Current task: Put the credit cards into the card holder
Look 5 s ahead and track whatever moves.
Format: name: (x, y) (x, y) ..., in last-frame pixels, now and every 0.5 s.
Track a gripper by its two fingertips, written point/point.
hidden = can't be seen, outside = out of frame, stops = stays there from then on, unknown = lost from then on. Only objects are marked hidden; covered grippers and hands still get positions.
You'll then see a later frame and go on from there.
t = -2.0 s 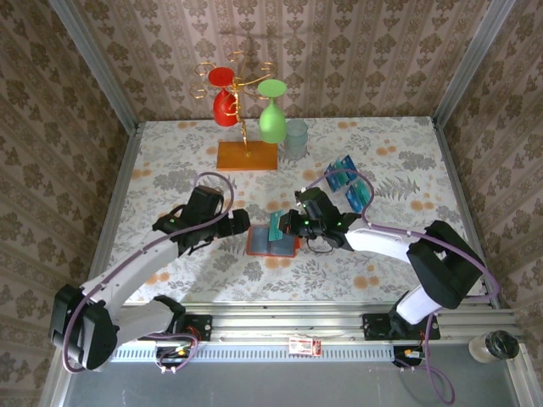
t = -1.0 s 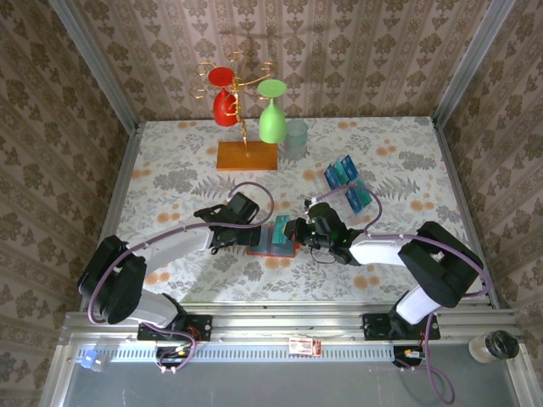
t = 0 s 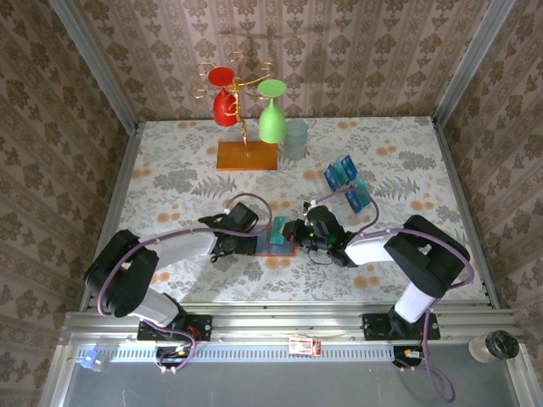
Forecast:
teal credit card: (278, 231) (276, 231) (275, 230) (274, 230) (273, 233) (271, 236) (271, 238) (270, 239) stops
robot's right gripper: (282, 230)/(282, 230) (281, 231)/(281, 231) (280, 230)/(280, 230) (279, 229)/(279, 229) (277, 232)/(277, 232) (275, 235)/(275, 235) (276, 238)/(276, 238) (276, 239)/(276, 239) (273, 240)/(273, 240) (272, 238)/(277, 240) (275, 234)/(275, 234)

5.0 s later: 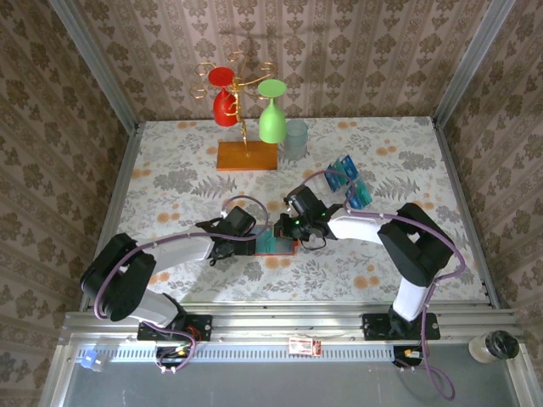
teal credit card: (266, 240) (264, 240) (261, 239) (257, 238) stops
robot's left gripper: (222, 242)/(248, 243) (212, 238)/(239, 237) (213, 241)/(240, 240) (215, 240)/(241, 239) (215, 240)/(242, 239) (215, 240)/(242, 239) (215, 240)/(242, 239) (214, 238)/(241, 236) (212, 244)/(238, 241) (212, 241)/(239, 239) (230, 232)/(259, 232)
robot's right gripper: (275, 234)/(275, 234) (271, 237)/(271, 237) (268, 236)/(268, 236) (263, 236)/(263, 236) (268, 235)/(268, 235) (266, 236)/(266, 236) (264, 237)/(264, 237) (270, 234)/(270, 234) (266, 241)/(266, 241) (270, 233)/(270, 233) (289, 221)/(289, 221)

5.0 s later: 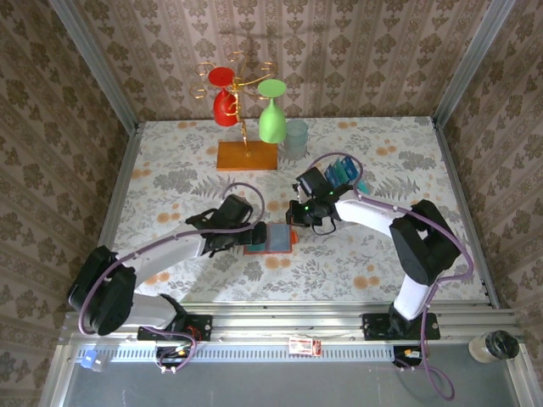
robot's left gripper: (231, 232)/(260, 232) (240, 237)/(269, 238) (239, 237)/(268, 239) (239, 238)/(266, 240) (240, 241)/(263, 242) (240, 241)/(263, 242) (240, 240)/(263, 242) (232, 232)/(261, 233) (209, 232)/(239, 229) (203, 229)/(233, 224) (204, 230)/(234, 224)
robot's right gripper: (289, 221)/(289, 221) (286, 226)/(286, 226) (281, 232)/(281, 232) (280, 231)/(280, 231) (276, 227)/(281, 227) (276, 227)/(283, 228) (274, 229)/(282, 231) (262, 224)/(274, 227) (239, 221)/(254, 224) (238, 232)/(252, 234) (244, 222)/(258, 225)

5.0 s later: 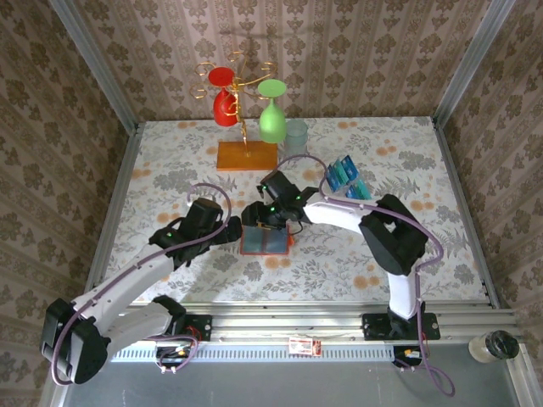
blue credit card: (354, 200) (354, 200) (354, 200) (354, 200) (354, 200) (354, 200) (353, 200) (353, 200) (346, 202) (329, 206) (312, 210)
robot's left gripper: (204, 230)/(234, 224) (207, 232)/(237, 228) (197, 225)/(227, 220) (182, 218)/(213, 210) (175, 219)/(206, 210) (175, 218)/(206, 210) (176, 220)/(207, 211) (177, 219)/(207, 211) (177, 220)/(208, 212) (178, 221)/(209, 212) (189, 226)/(218, 217)
robot's right gripper: (245, 222)/(259, 224) (292, 195)/(309, 196) (329, 185)/(360, 185) (338, 182)/(367, 182) (342, 188)/(358, 188) (348, 193)/(358, 192) (348, 192)/(358, 191) (349, 194)/(359, 193) (351, 196)/(356, 195) (351, 192)/(351, 192) (329, 187)/(329, 187)

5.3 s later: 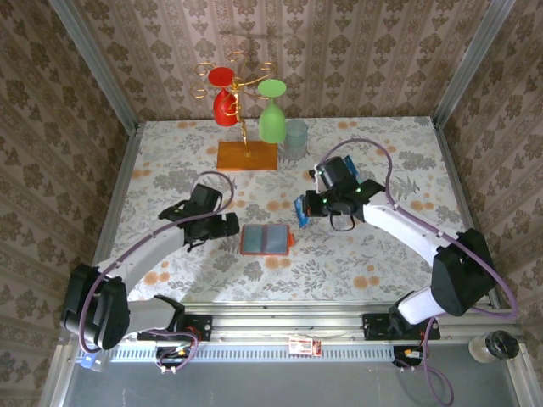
blue credit card: (301, 212) (292, 222) (284, 231) (277, 231) (274, 229) (271, 231) stops
robot's left gripper: (202, 231)/(231, 226) (212, 238)/(242, 238) stops
robot's right gripper: (305, 207)/(305, 207) (286, 222)/(286, 222) (282, 228)/(282, 228) (283, 229)/(283, 229) (278, 227)/(278, 227) (276, 227)/(276, 227) stops

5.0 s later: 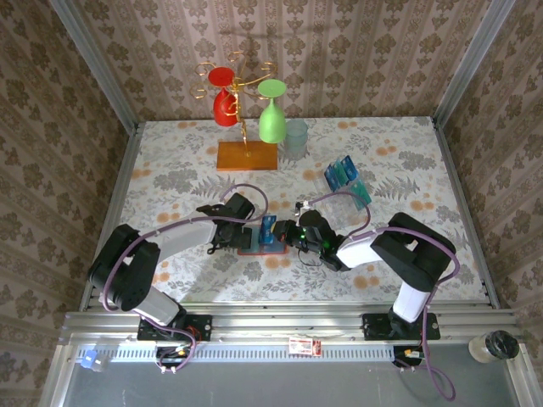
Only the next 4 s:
robot's right gripper: (273, 227)/(273, 227) (273, 228)/(273, 228) (272, 228)/(272, 228) (272, 229)/(272, 229) (269, 232)/(269, 232) (269, 233)/(269, 233) stops

